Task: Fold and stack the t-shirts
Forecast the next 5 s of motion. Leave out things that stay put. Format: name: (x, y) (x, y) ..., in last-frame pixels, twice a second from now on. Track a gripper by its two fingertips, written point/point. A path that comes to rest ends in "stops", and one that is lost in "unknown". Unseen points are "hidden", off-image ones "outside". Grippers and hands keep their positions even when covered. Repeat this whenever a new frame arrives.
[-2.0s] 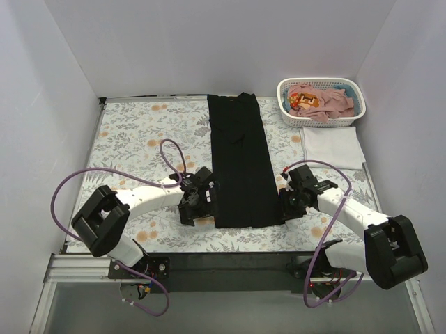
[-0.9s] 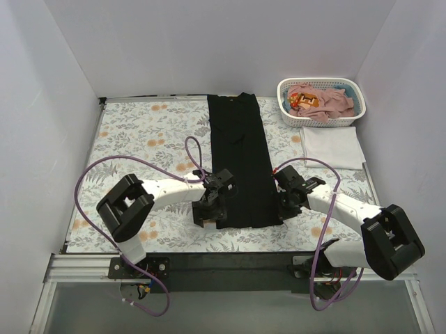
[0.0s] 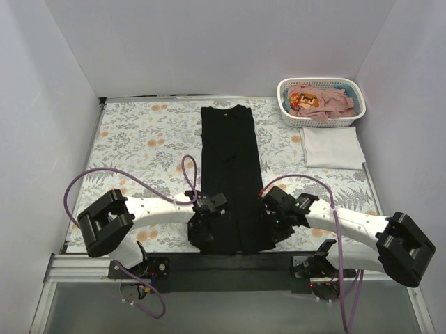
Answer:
black t-shirt: (232, 181) (229, 174) (228, 161) (227, 158) (227, 157) (227, 157) (226, 159) stops
robot's left gripper: (200, 248)/(202, 248) (205, 217)/(207, 217) (199, 172)/(201, 171) (199, 161)/(200, 160) (196, 163)/(203, 161) (195, 162)/(209, 157) (201, 196)/(211, 193) (197, 201)/(206, 197) (205, 176)/(212, 173) (196, 152)/(202, 149) (200, 178)/(206, 174)
robot's right gripper: (272, 242)/(272, 242) (261, 217)/(261, 217) (258, 168)/(258, 168) (257, 161)/(257, 161) (255, 161)/(257, 161) (256, 158)/(261, 156) (241, 171)/(244, 171) (242, 142)/(244, 142) (245, 172)/(247, 172) (246, 185)/(248, 184) (244, 196)/(246, 196)

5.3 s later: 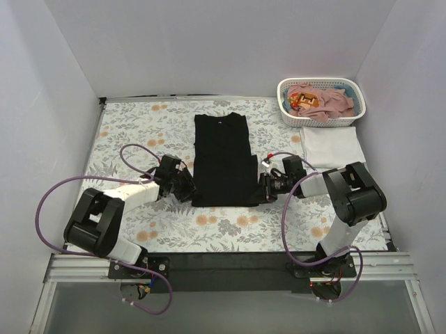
black t-shirt: (224, 161) (223, 162) (222, 162) (222, 161) (222, 161) (222, 161) (222, 161) (222, 161) (222, 161) (222, 162) (222, 172)
robot's left gripper: (197, 197)/(203, 193) (196, 191)/(201, 187) (202, 166)/(208, 162) (192, 168)/(201, 162) (177, 198)/(195, 190) (175, 205)/(194, 198) (176, 207)/(194, 200) (181, 207)/(199, 201) (188, 208)/(201, 205) (195, 207)/(198, 206) (194, 222)/(196, 222)
robot's right gripper: (247, 201)/(249, 201) (251, 188)/(252, 188) (244, 161)/(245, 161) (252, 163)/(254, 164) (253, 194)/(263, 193) (249, 204)/(259, 202) (251, 205)/(257, 203) (255, 206)/(255, 206) (255, 205)/(255, 205) (255, 205)/(255, 205) (254, 222)/(254, 222)

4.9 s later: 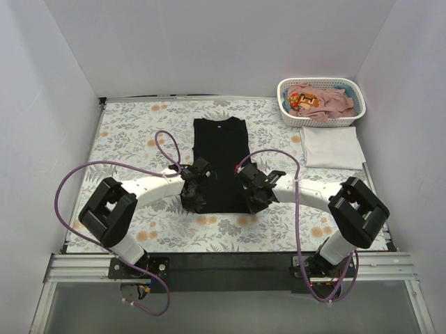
black t-shirt: (222, 167) (220, 191) (220, 190) (219, 183) (218, 179) (218, 177) (218, 176) (217, 173) (216, 168) (216, 166) (216, 171)
robot's left gripper: (195, 212)/(197, 212) (191, 260)/(194, 260) (196, 205)/(198, 204) (190, 175)/(192, 174) (189, 166)/(191, 165) (181, 163)/(195, 155) (200, 172)/(203, 170) (198, 158)/(200, 156) (201, 148)/(204, 145) (202, 151)/(204, 148) (194, 155)/(196, 152)
robot's right gripper: (254, 212)/(254, 212) (264, 258)/(264, 258) (256, 200)/(256, 200) (244, 163)/(244, 163) (243, 154)/(243, 154) (243, 152)/(249, 151) (232, 161)/(235, 161) (233, 148)/(236, 149) (237, 147)/(239, 148) (238, 153)/(241, 154) (232, 149)/(235, 150)

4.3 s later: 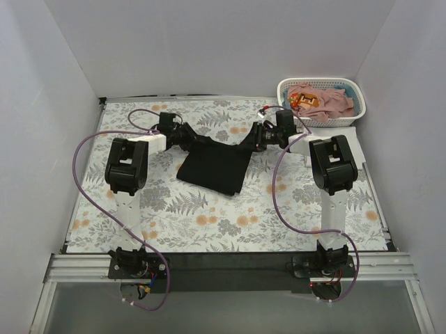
black t-shirt: (216, 164) (216, 169) stops
robot's left gripper: (204, 146)/(206, 143) (194, 165)/(196, 161) (197, 153)/(199, 150) (198, 150)/(200, 147) (189, 152)/(192, 148) (187, 188)/(189, 185) (174, 187)/(183, 178) (193, 186)/(211, 183) (226, 193)/(242, 202) (237, 192)/(248, 201) (239, 192)/(244, 197)
robot's right gripper: (237, 147)/(240, 149) (238, 152)/(241, 154) (229, 143)/(232, 144) (234, 148)/(237, 150) (229, 159)/(230, 160) (235, 194)/(237, 195) (232, 173)/(234, 174) (239, 174)/(241, 175) (275, 167)/(289, 168) (283, 183)/(301, 186) (280, 189)/(298, 193)

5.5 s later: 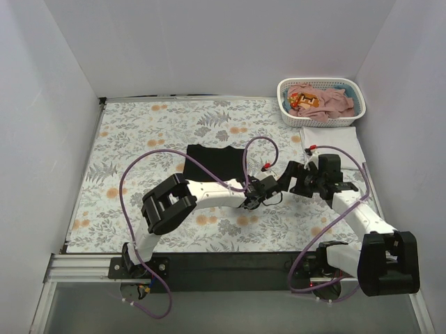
black t-shirt: (215, 173) (215, 173) (217, 174) (220, 176) (240, 165) (278, 155) (301, 146) (310, 144) (319, 142) (325, 145) (330, 148)
robot's left gripper: (238, 194)/(239, 195) (238, 192)/(239, 193) (238, 193)/(240, 194) (237, 191)/(249, 198) (187, 153)/(211, 154) (153, 168)/(177, 162) stops
robot's right gripper: (273, 185)/(289, 189) (254, 178)/(265, 186) (233, 175)/(241, 183) (235, 187)/(235, 187) (260, 169)/(260, 169) (301, 154)/(301, 154) (323, 141)/(323, 141) (332, 141)/(332, 141) (341, 139)/(341, 139) (351, 145)/(351, 145) (354, 150)/(362, 151)

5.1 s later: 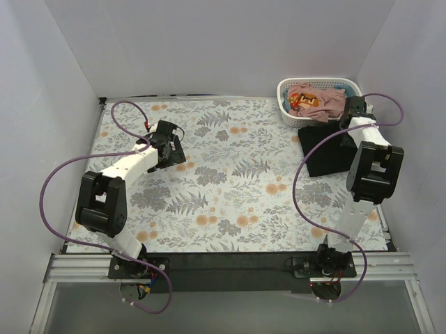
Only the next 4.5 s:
robot's left gripper: (156, 169)/(178, 162) (156, 169)/(178, 162) (156, 169)/(178, 162) (157, 173)/(179, 166) (158, 174)/(180, 169) (158, 171)/(180, 164) (140, 152)/(164, 140) (129, 180)/(151, 167) (130, 185)/(151, 172) unknown
robot's right gripper: (354, 149)/(367, 151) (352, 148)/(366, 151) (344, 129)/(351, 132) (349, 125)/(352, 126) (351, 130)/(354, 131) (350, 121)/(359, 125) (336, 147)/(350, 152) (324, 175)/(342, 177) (321, 177)/(342, 179) unknown

